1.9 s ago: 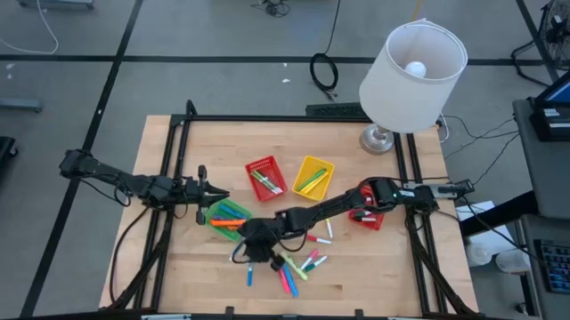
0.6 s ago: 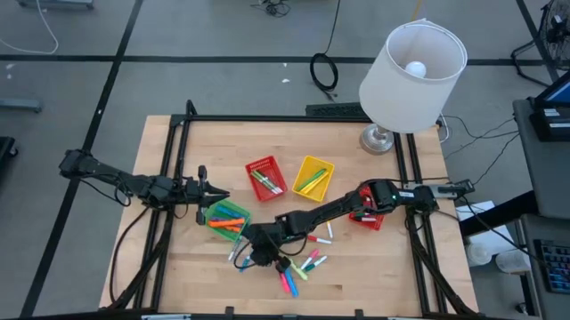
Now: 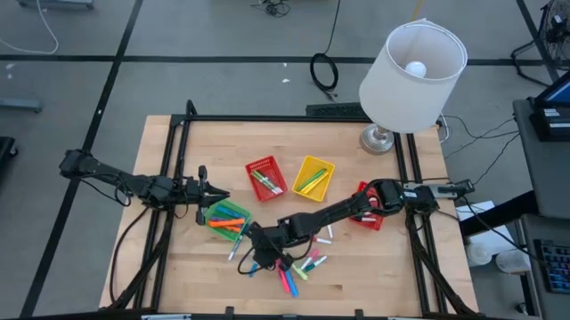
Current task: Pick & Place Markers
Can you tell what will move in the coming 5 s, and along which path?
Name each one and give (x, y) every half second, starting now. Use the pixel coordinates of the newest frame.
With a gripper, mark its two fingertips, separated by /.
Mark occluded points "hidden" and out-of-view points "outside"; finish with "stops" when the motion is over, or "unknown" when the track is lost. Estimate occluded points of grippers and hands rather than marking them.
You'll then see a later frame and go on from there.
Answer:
light blue and white marker: (258, 261) (261, 260) (260, 260) (260, 259) (256, 270) (271, 283) (278, 285) stops
robot's left gripper: (230, 193)/(230, 196) (230, 194)/(230, 196) (230, 194)/(230, 196) (230, 194)/(230, 196) (230, 193)/(229, 196) (230, 193)/(229, 196) (230, 193)/(229, 196) (230, 195)/(229, 197) (233, 218)/(232, 220) (239, 263)/(239, 266) (255, 267)/(255, 269)
robot's right gripper: (258, 257)/(254, 253) (263, 256)/(258, 250) (270, 255)/(268, 252) (266, 252)/(265, 251) (262, 241)/(262, 241) (278, 237)/(278, 237) (282, 243)/(282, 243) (283, 248)/(283, 248) (288, 242)/(288, 242) (294, 236)/(294, 236) (293, 247)/(293, 247)

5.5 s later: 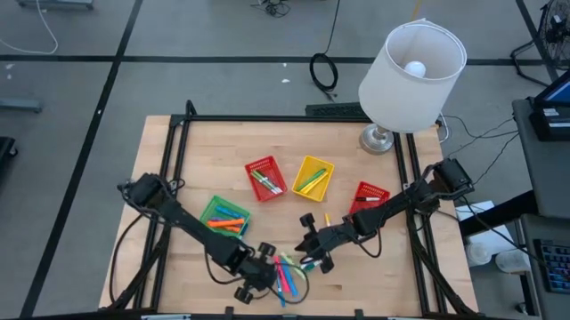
light blue and white marker: (279, 285) (279, 285) (278, 286) (278, 285) (276, 281) (269, 275) (262, 265) (258, 258) (255, 252) hidden hidden
robot's left gripper: (269, 277)/(267, 280) (275, 283)/(273, 285) (282, 282)/(274, 288) (279, 279)/(273, 284) (270, 272)/(267, 274) (259, 271)/(259, 272) (249, 260)/(249, 261) (248, 251)/(248, 252) (249, 251)/(249, 252) (261, 243)/(261, 244) (264, 240)/(264, 241)

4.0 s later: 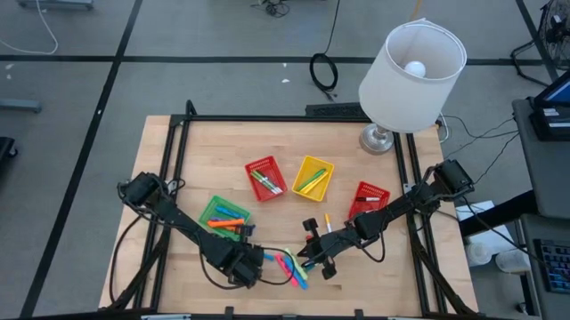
robot's left gripper: (249, 251)/(249, 252) (261, 243)/(261, 244) (264, 240)/(264, 241) (264, 250)/(260, 256) (266, 241)/(258, 251) (267, 238)/(266, 240) (272, 229)/(272, 232) (277, 223)/(276, 229) (278, 219)/(278, 227) (280, 214)/(279, 223) (232, 212)/(231, 213)

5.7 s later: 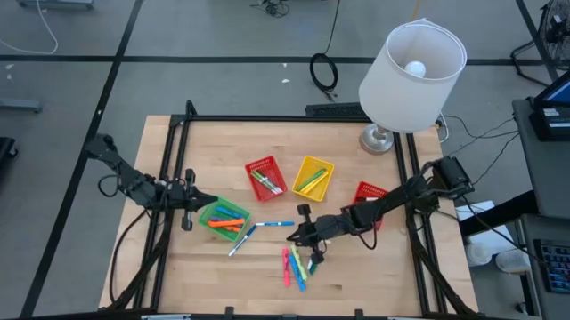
light blue and white marker: (275, 224) (275, 224) (275, 224) (275, 224) (275, 224) (275, 224) hidden (278, 209) (279, 201) (279, 194) (274, 186)
dark blue and white marker: (242, 240) (242, 240) (242, 240) (242, 240) (242, 240) (242, 240) (240, 248) (244, 252) (247, 257) (249, 261) (251, 265)
robot's right gripper: (286, 240)/(286, 240) (289, 219)/(289, 219) (279, 216)/(279, 216) (278, 235)/(276, 223) (278, 232)/(276, 221) (279, 229)/(278, 223) (285, 222)/(285, 222) (280, 210)/(280, 209) (267, 203)/(267, 201) (279, 196)/(279, 195) (273, 183)/(273, 182)

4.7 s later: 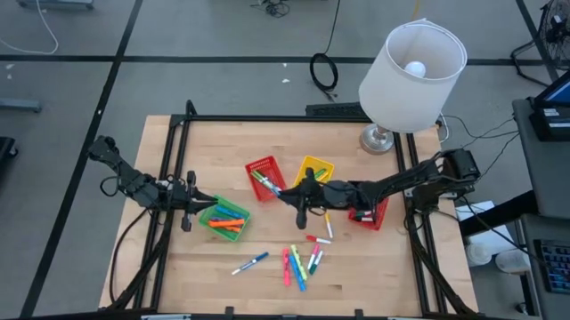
light blue and white marker: (280, 191) (271, 182) (262, 172) (262, 174) (264, 177) stops
robot's left gripper: (218, 200)/(218, 203) (218, 200)/(218, 202) (218, 199)/(218, 202) (218, 200)/(218, 202) (218, 200)/(218, 202) (218, 201)/(218, 204) (218, 202)/(218, 205) (217, 194)/(217, 197) (210, 172)/(210, 175) (218, 179)/(218, 180) (216, 179)/(216, 180)
robot's right gripper: (278, 195)/(278, 194) (269, 169)/(270, 168) (261, 171)/(261, 171) (262, 174)/(262, 173) (262, 178)/(264, 175) (264, 171)/(265, 167) (336, 187)/(336, 186) (342, 189)/(342, 189) (340, 188)/(340, 188) (339, 187)/(339, 187) (348, 190)/(348, 190)

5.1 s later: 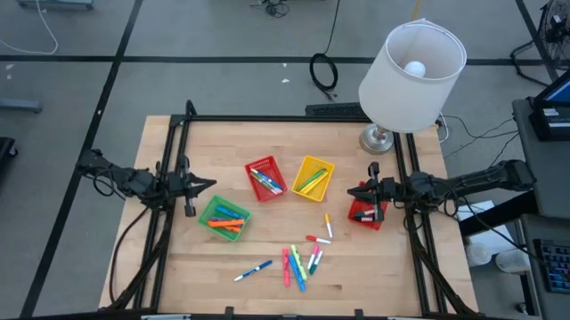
robot's right gripper: (349, 190)/(349, 190) (348, 187)/(348, 187) (345, 189)/(345, 189) (346, 188)/(346, 188) (344, 188)/(344, 188) (330, 208)/(330, 208) (322, 218)/(322, 218) (325, 219)/(325, 219) (331, 224)/(334, 218) stops

